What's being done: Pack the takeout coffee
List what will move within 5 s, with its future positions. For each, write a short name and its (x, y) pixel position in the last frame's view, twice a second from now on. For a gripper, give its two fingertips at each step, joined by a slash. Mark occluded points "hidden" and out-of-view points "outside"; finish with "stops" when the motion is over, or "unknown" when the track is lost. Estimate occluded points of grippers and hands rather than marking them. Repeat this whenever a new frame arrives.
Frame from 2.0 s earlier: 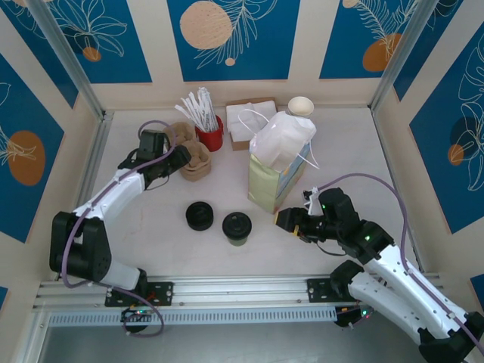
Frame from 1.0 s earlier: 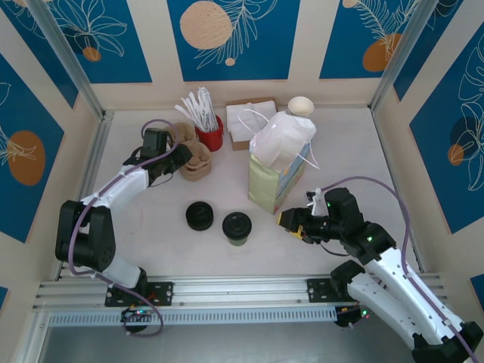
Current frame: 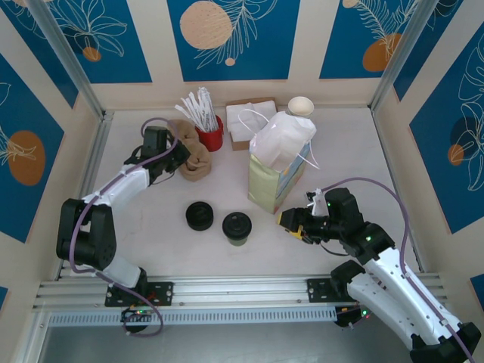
brown pulp cup carrier: (186, 145) (183, 137) (180, 135) (189, 147) (210, 165) (229, 174) (235, 174) (240, 173) (243, 170) (244, 168) (251, 167)
robot's left gripper: (186, 154)/(187, 153) (176, 145)/(177, 144) (166, 148)/(167, 148) (178, 171)/(178, 171) (194, 186)/(195, 187) (212, 192)/(212, 193) (217, 193)/(217, 194) (220, 191)/(220, 191) (223, 188)/(224, 188) (225, 186)/(225, 186) (221, 183)/(226, 191)
robot's right gripper: (277, 220)/(286, 227) (279, 216)/(288, 223) (281, 208)/(287, 211) (275, 198)/(278, 195) (257, 202)/(260, 195) (253, 202)/(255, 196) (253, 203)/(256, 196) (260, 205)/(266, 197) (257, 203)/(262, 196) (256, 198)/(258, 196) (257, 197)/(258, 197)

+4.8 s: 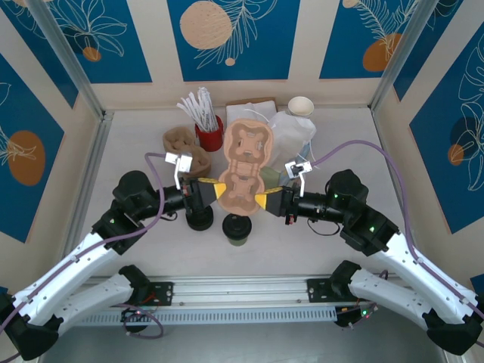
brown pulp cup carrier: (245, 167) (261, 167) (264, 168) (252, 176) (242, 178) (239, 177) (238, 176) (237, 174) (239, 175) (240, 176) (243, 173)
robot's left gripper: (225, 185)/(226, 186) (206, 171)/(217, 184) (209, 147)/(223, 169) (237, 161)/(245, 190) (238, 164)/(243, 189) (236, 167)/(239, 185) (236, 168)/(239, 183) (236, 167)/(239, 183) (239, 167)/(242, 183) stops
robot's right gripper: (256, 197)/(257, 197) (266, 196)/(267, 196) (276, 196)/(276, 196) (265, 199)/(266, 199) (257, 200)/(258, 200) (251, 197)/(251, 197) (252, 195)/(252, 195) (256, 194)/(256, 194) (257, 195)/(257, 195) (258, 195)/(258, 195) (266, 192)/(273, 192)

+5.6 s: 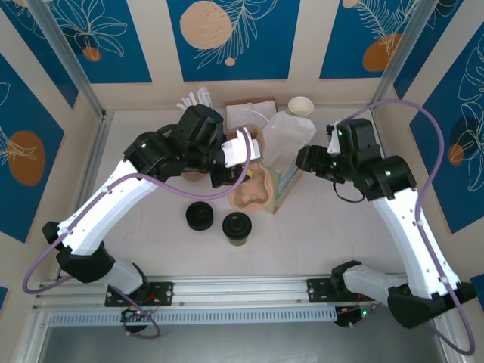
brown pulp cup carrier: (248, 168) (252, 164) (259, 162) (276, 157) (290, 157) (285, 161) (282, 164) (281, 165) (278, 168) (276, 170) (274, 173)
green paper bag with white handles: (279, 162) (279, 162) (280, 161) (278, 165) (278, 178) (279, 182) (280, 184) (282, 185) (283, 185) (280, 186) (278, 186)
robot's left gripper: (248, 161)/(250, 173) (252, 158)/(255, 170) (260, 156)/(262, 168) (279, 150)/(282, 161) (292, 154)/(295, 163) (286, 158)/(289, 166) (282, 161)/(285, 168) (279, 162)/(282, 169) (277, 165)/(281, 171) stops
robot's right gripper: (300, 159)/(317, 164) (298, 149)/(313, 155) (297, 152)/(302, 154) (301, 156)/(303, 156) (301, 165)/(303, 165) (300, 169)/(302, 169) (301, 169)/(303, 170) (304, 169)/(306, 169) (303, 169)/(306, 169) (295, 166)/(298, 166) (290, 165)/(298, 165)

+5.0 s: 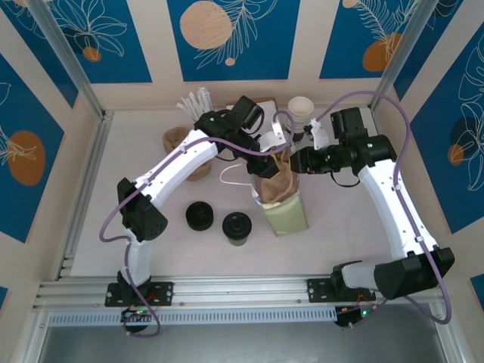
brown pulp cup carrier: (274, 173) (273, 171) (272, 169) (272, 169) (273, 170) (275, 173) (275, 179) (275, 182) (275, 183) stops
green paper bag with white handles: (278, 186) (280, 182) (280, 178) (279, 177) (278, 178) (278, 178) (278, 178) (279, 179) (279, 179) (280, 177) (281, 176)
robot's left gripper: (276, 165)/(278, 173) (275, 164)/(277, 171) (271, 160)/(274, 166) (275, 164)/(278, 170) (274, 168)/(277, 174) (273, 173)/(276, 179) (274, 176)/(277, 182) (274, 179)/(276, 185) (274, 179)/(277, 185) (274, 172)/(282, 187) (277, 156)/(287, 175)
robot's right gripper: (290, 165)/(298, 165) (304, 159)/(316, 161) (306, 179)/(316, 183) (302, 178)/(312, 182) (302, 177)/(311, 181) (302, 177)/(311, 181) (307, 171)/(317, 175) (303, 164)/(313, 168) (303, 163)/(311, 167) (306, 165)/(307, 165) (307, 165)/(307, 165)

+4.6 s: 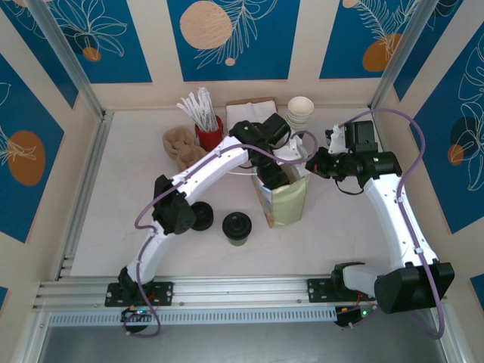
brown pulp cup carrier: (276, 185) (276, 186) (276, 186) (276, 186) (276, 186) (277, 186) (278, 186) (275, 185) (273, 187) (279, 193) (286, 196)
green paper bag with white handles: (281, 177) (281, 176) (281, 175) (281, 175) (281, 175) (280, 176) (278, 177) (276, 177) (277, 177) (282, 182) (290, 183)
robot's left gripper: (275, 170)/(283, 187) (278, 151)/(289, 170) (271, 129)/(285, 150) (229, 141)/(250, 160) (179, 153)/(207, 163) (181, 154)/(208, 162) (168, 162)/(197, 167) (168, 161)/(196, 165) (179, 150)/(203, 154) (193, 145)/(216, 150) (205, 148)/(228, 155)
robot's right gripper: (306, 165)/(307, 165) (307, 165)/(307, 165) (307, 158)/(316, 162) (313, 144)/(325, 147) (296, 138)/(310, 139) (284, 143)/(292, 143) (290, 143)/(290, 143) (286, 146)/(287, 146) (289, 148)/(290, 148) (295, 154)/(295, 154) (305, 153)/(307, 153)

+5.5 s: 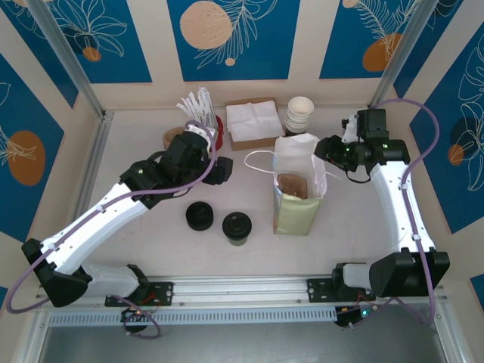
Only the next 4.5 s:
robot's left gripper: (203, 157)/(227, 163) (213, 193)/(240, 205) (215, 211)/(243, 224) (218, 220)/(246, 231) (224, 221)/(247, 230) (225, 222)/(247, 230) (227, 223)/(249, 230) stops

